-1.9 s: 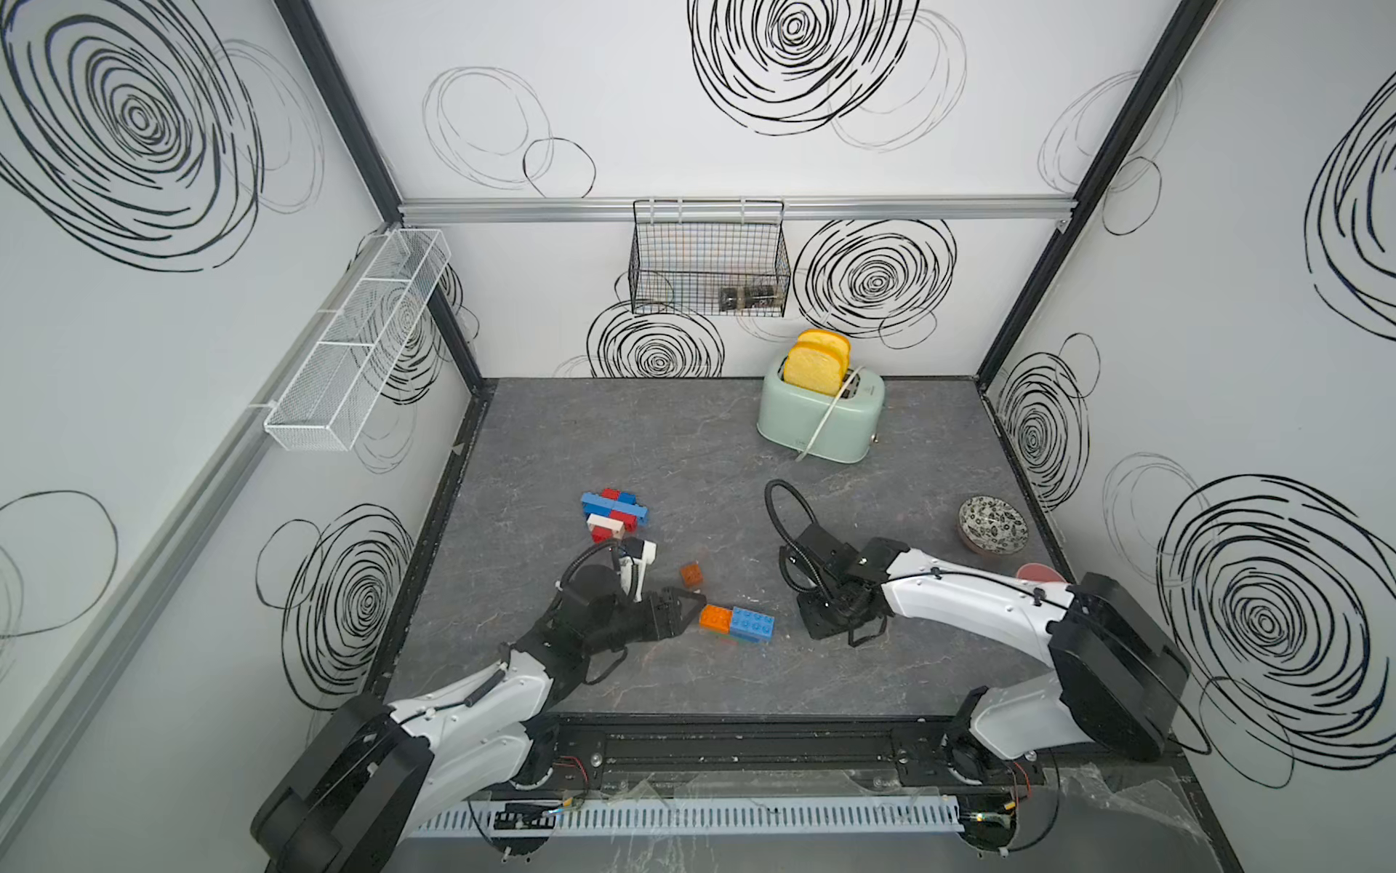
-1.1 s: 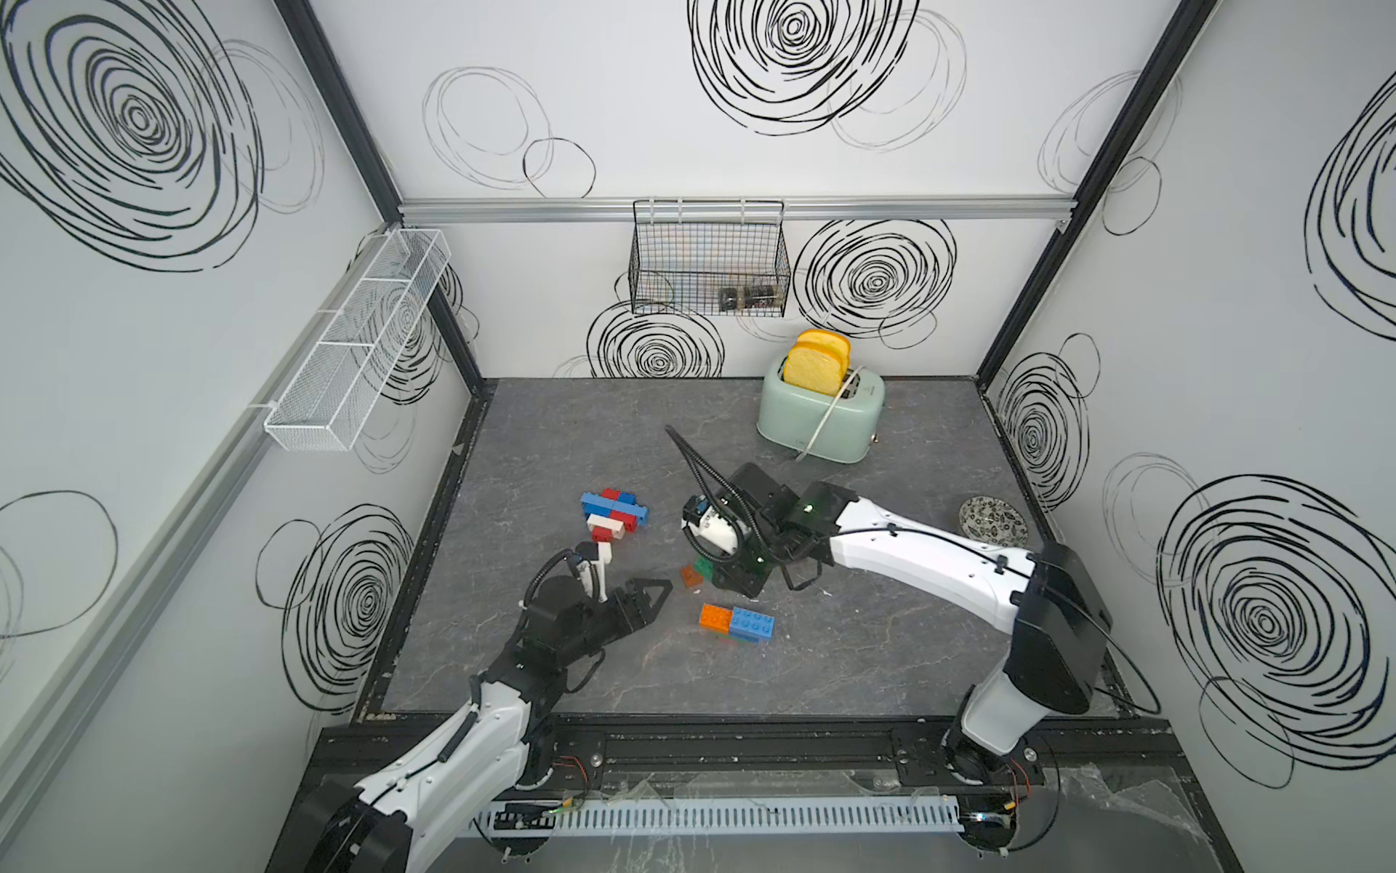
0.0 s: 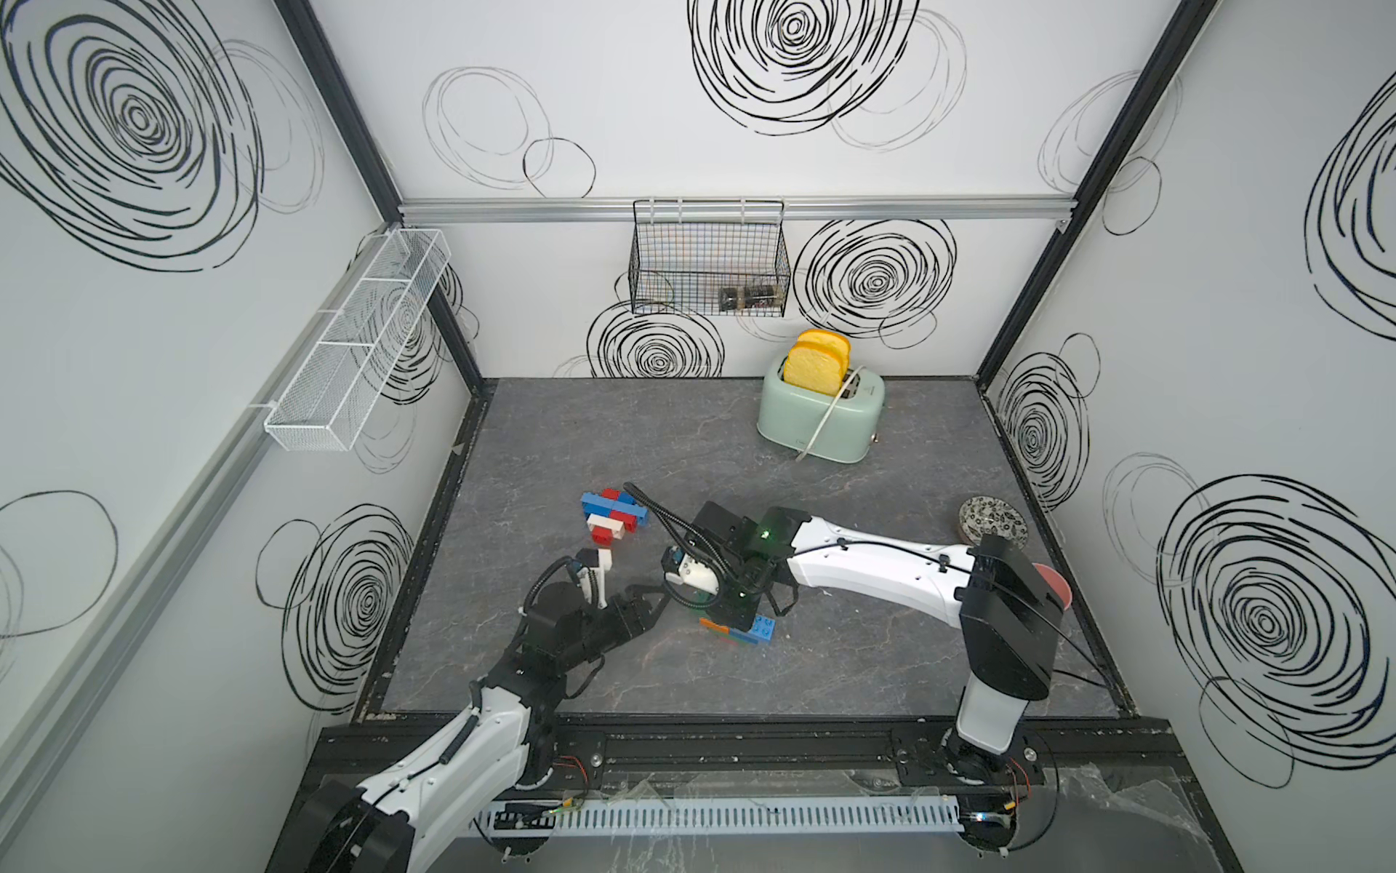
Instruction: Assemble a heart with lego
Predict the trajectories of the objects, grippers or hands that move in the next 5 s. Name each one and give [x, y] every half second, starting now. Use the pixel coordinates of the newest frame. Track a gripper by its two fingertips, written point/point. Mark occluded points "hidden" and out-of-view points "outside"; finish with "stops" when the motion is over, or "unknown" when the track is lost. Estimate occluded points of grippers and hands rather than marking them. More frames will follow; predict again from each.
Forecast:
left gripper: [657, 618]/[665, 591] [678, 624]/[687, 600] [700, 631]/[709, 609] [703, 631]/[712, 609] stops
right gripper: [718, 620]/[726, 598] [718, 622]/[726, 598] [720, 624]/[729, 600] [723, 626]/[732, 602] [726, 629]/[735, 605] [731, 633]/[739, 609] [733, 635]/[742, 611] [778, 579]/[776, 557] [798, 562]/[793, 540] stops

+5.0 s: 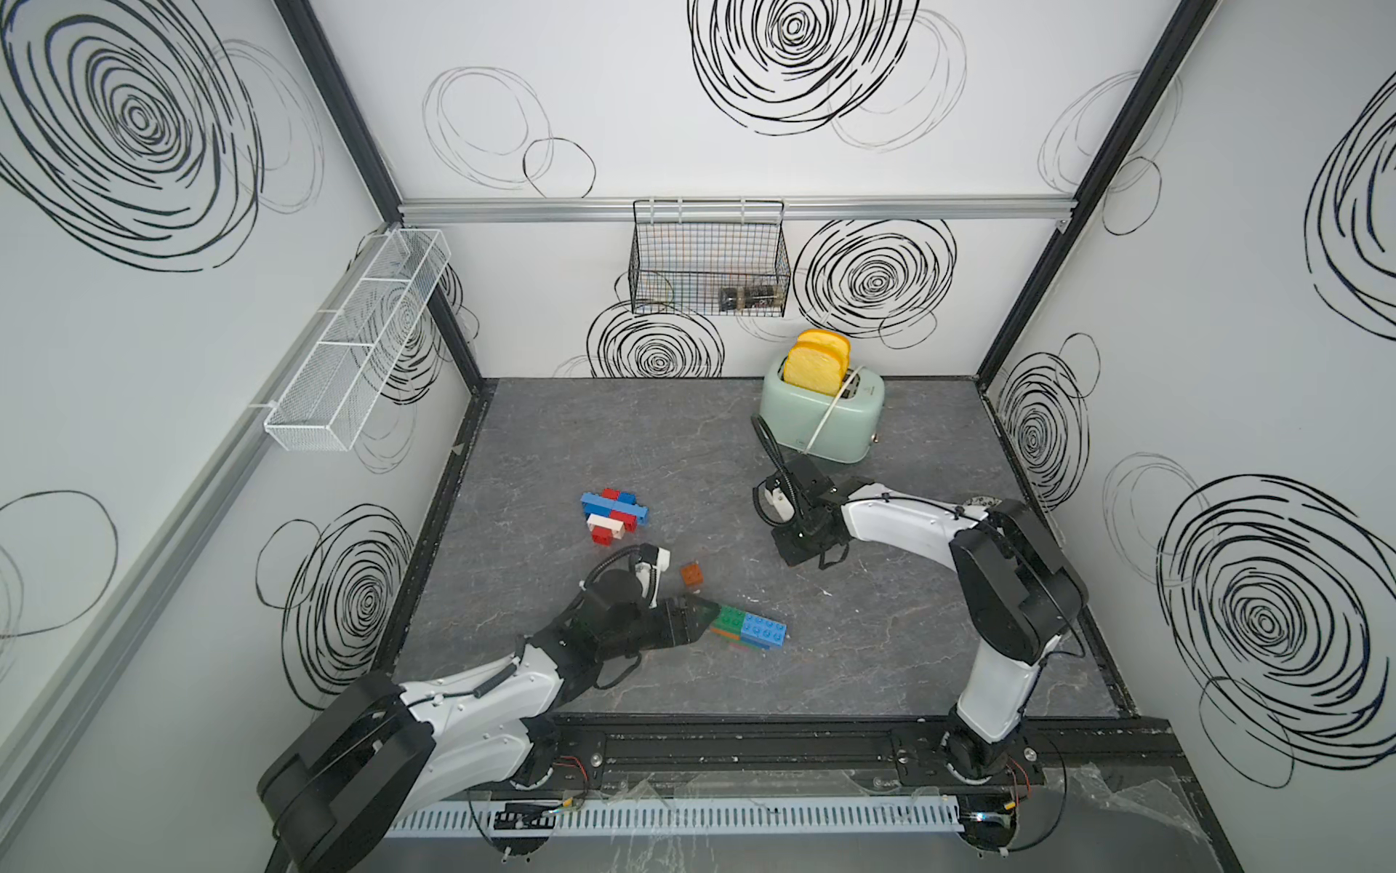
left gripper: [707, 631]/[720, 605] [709, 631]/[722, 607] [718, 635]/[729, 611] [724, 637]/[737, 613] [729, 639]/[739, 615] [729, 642]/[739, 615] [729, 642]/[739, 615] [726, 640]/[737, 614] [715, 639]/[725, 613] [694, 633]/[704, 607] [665, 622]/[678, 595]
right gripper: [790, 565]/[787, 546] [787, 572]/[783, 550] [790, 574]/[785, 552] [757, 600]/[763, 581] [761, 626]/[768, 607] [763, 642]/[772, 622] [762, 647]/[770, 626] [760, 647]/[769, 625] [759, 646]/[768, 624] [747, 639]/[757, 616] [726, 601]/[725, 580]

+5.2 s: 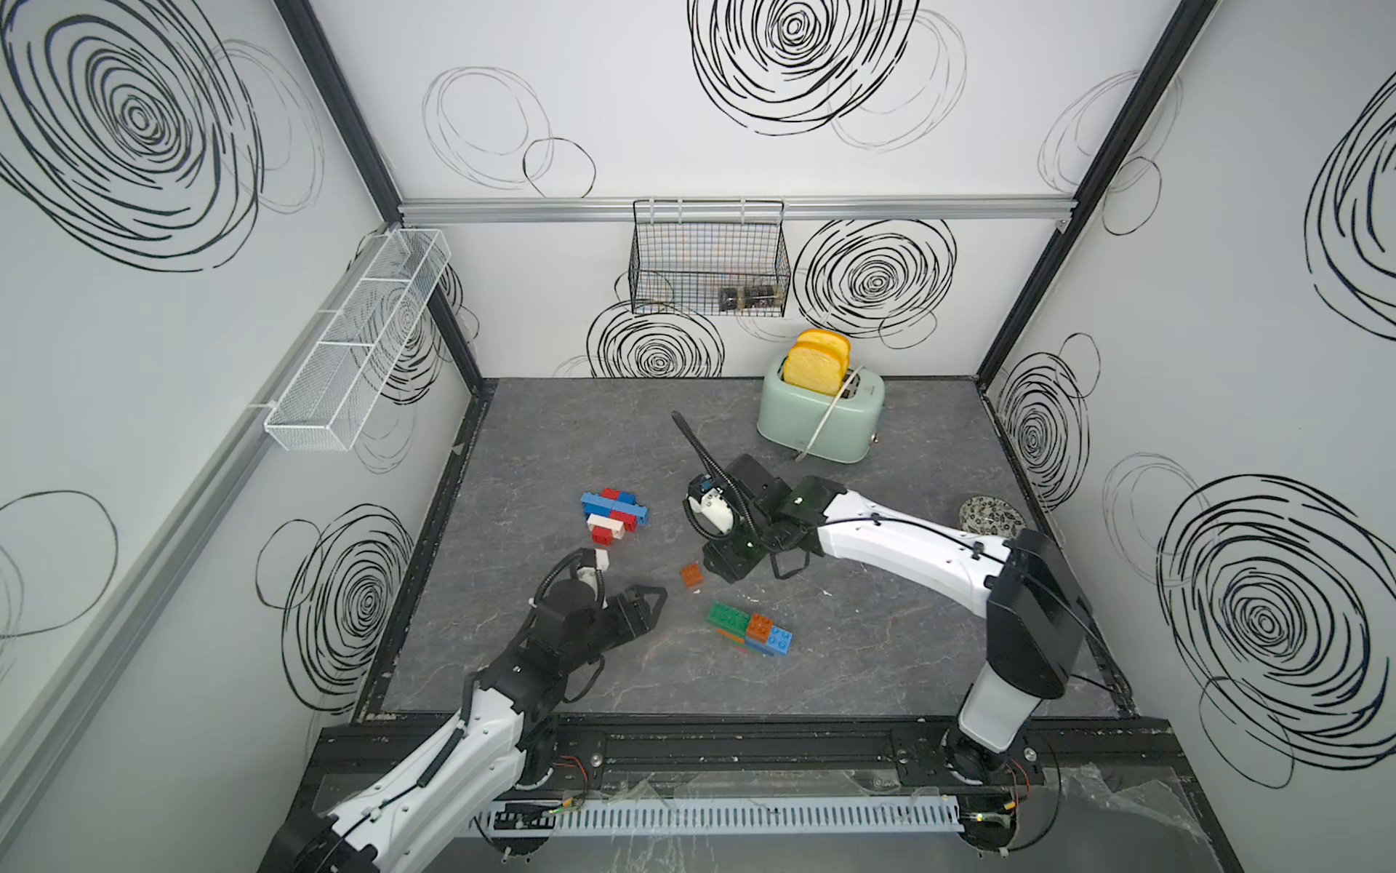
left gripper: [652, 618]/[665, 589] [651, 619]/[664, 591] [650, 620]/[663, 591] [650, 620]/[663, 591] [650, 620]/[663, 591] [650, 620]/[663, 591] [662, 625]/[676, 597] [687, 632]/[700, 606] [700, 633]/[712, 607] [708, 633]/[717, 608] [712, 633]/[721, 609]
right gripper: [718, 578]/[709, 559] [697, 586]/[684, 565] [687, 591]/[672, 570] [688, 592]/[675, 572] [689, 594]/[678, 574] [689, 590]/[677, 570] [716, 586]/[709, 567] [750, 626]/[752, 604] [752, 634]/[757, 612] stops

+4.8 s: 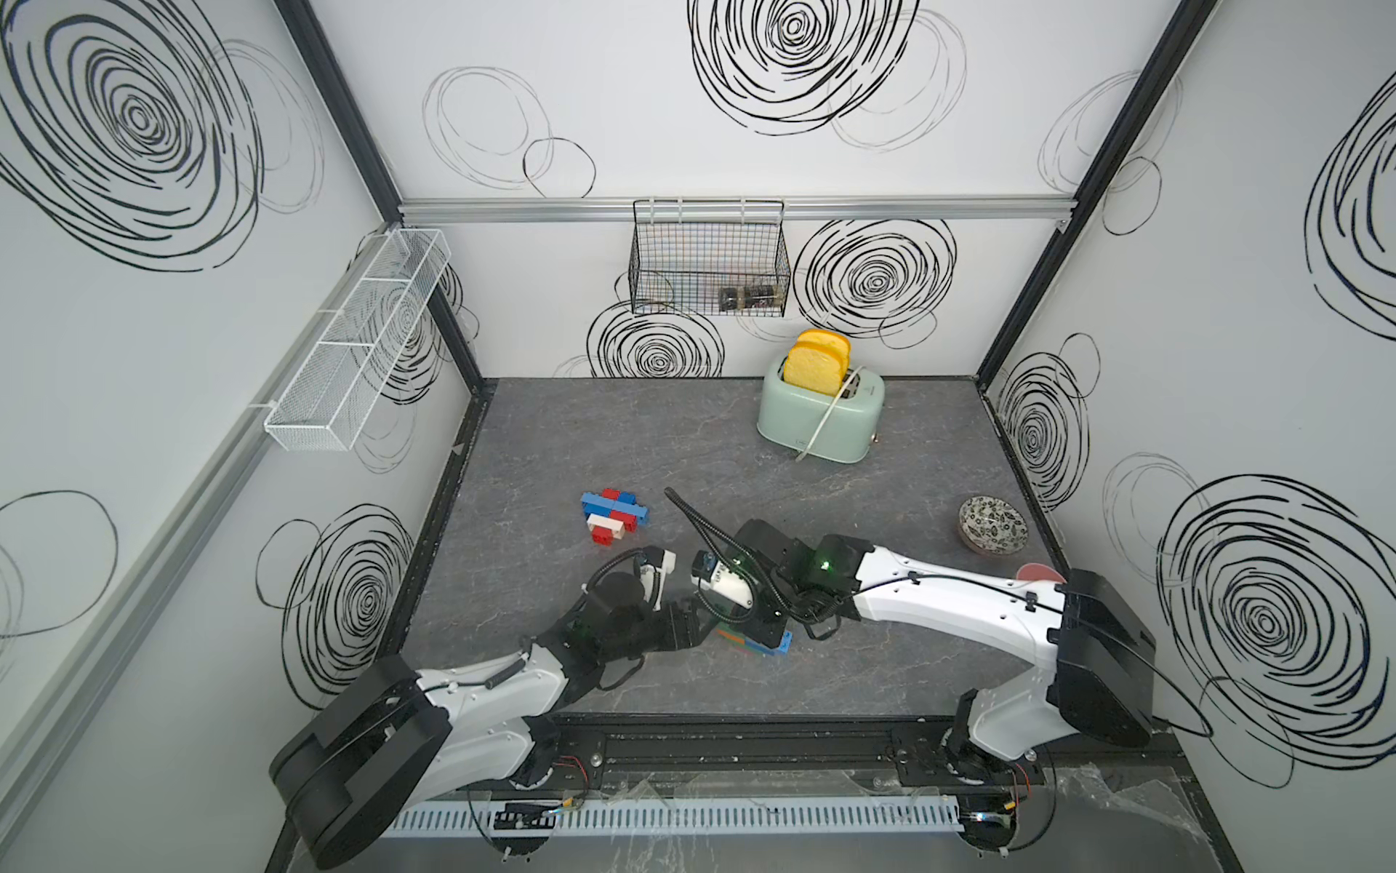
left gripper: [711, 633]/[720, 609] [714, 633]/[723, 609] [718, 633]/[726, 609] [718, 633]/[726, 609] [706, 632]/[714, 605] [694, 633]/[705, 605] [695, 633]/[708, 605] [695, 629]/[708, 601] [682, 617]/[696, 589] [666, 608]/[681, 580] [655, 604]/[670, 575]

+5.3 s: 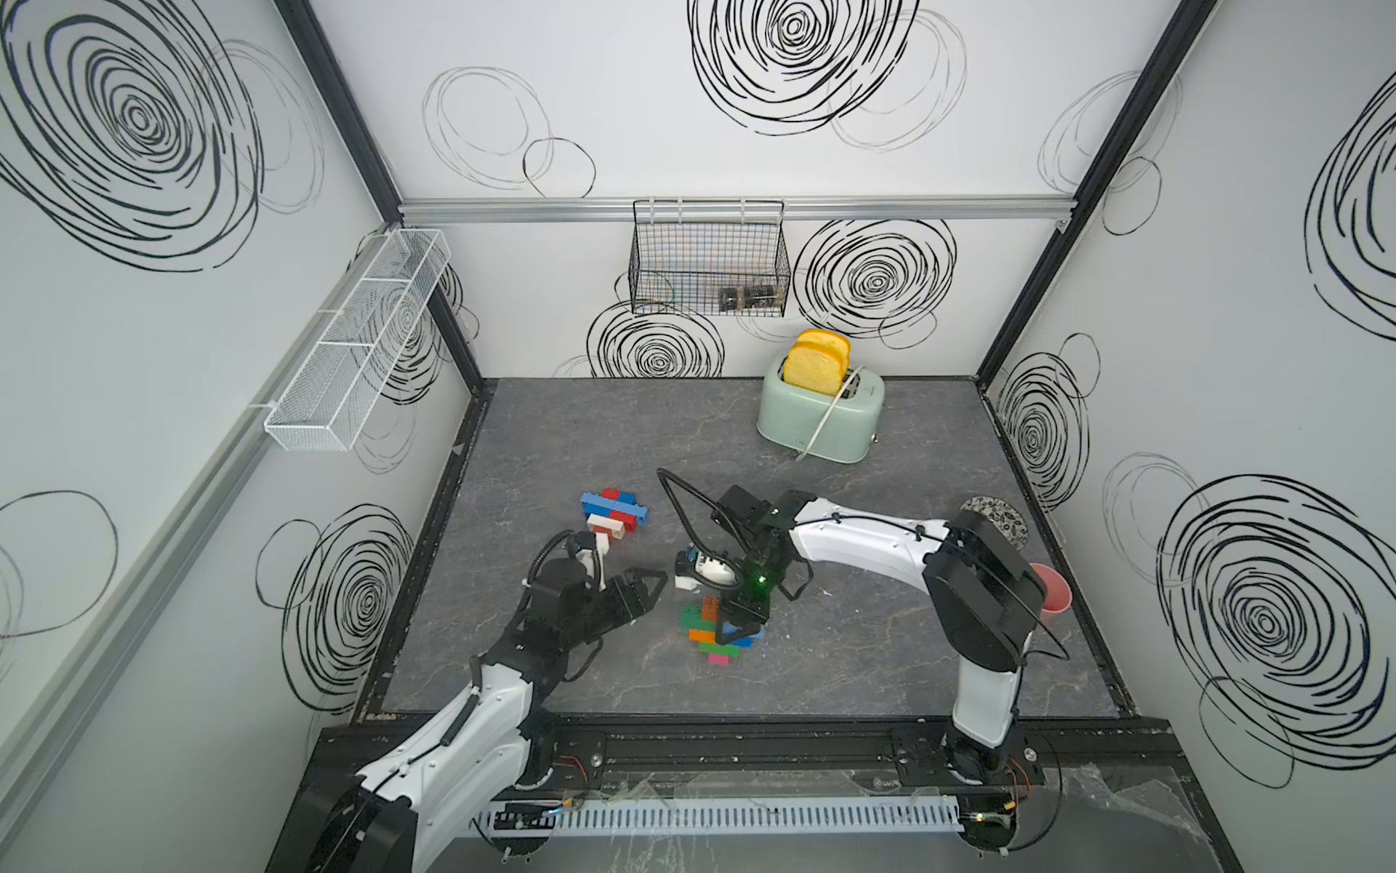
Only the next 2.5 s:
left gripper: [652, 602]/[665, 574] [650, 596]/[663, 567] [646, 583]/[657, 552] [627, 554]/[628, 522] [605, 543]/[603, 512] [593, 537]/[589, 506]
right gripper: [724, 637]/[724, 611] [736, 603]/[731, 581] [770, 563]/[755, 546] [844, 536]/[833, 509] [892, 534]/[894, 503] [918, 533]/[927, 500]

